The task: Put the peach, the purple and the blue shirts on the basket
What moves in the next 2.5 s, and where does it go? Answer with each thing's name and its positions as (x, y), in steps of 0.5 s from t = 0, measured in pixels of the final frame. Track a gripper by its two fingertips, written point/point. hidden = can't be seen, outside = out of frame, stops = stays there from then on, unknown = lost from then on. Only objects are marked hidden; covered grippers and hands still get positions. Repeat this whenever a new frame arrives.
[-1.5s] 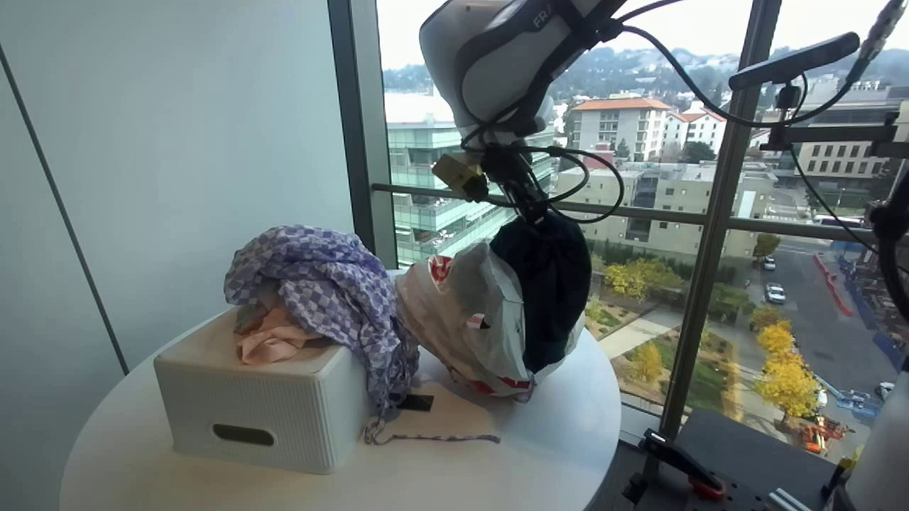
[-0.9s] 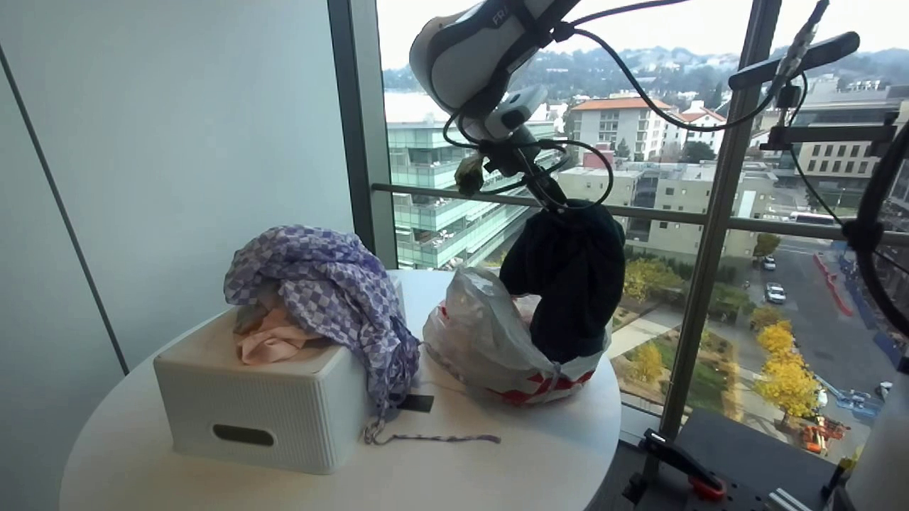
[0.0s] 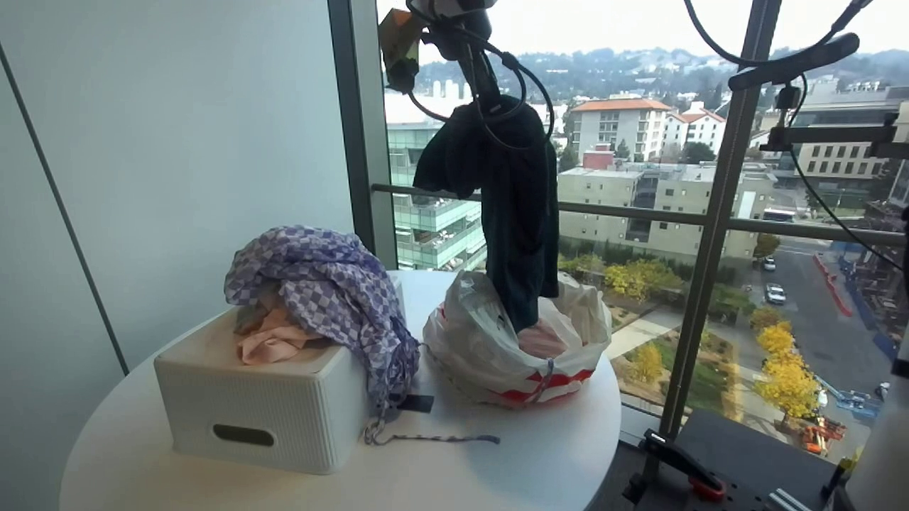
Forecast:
dark blue shirt: (503, 194) (422, 157) (324, 145) (268, 210) (280, 244) (291, 278)
purple patterned shirt: (335, 307) (335, 307) (335, 308) (337, 316) (345, 326) (354, 336)
peach shirt: (274, 332) (274, 332) (274, 332) (277, 331) (293, 337) (309, 343)
gripper: (499, 115)/(496, 110) (410, 71)/(407, 64) (299, 44)/(294, 35) (243, 149)/(239, 142) (276, 259)/(272, 254) (294, 293)/(284, 286)

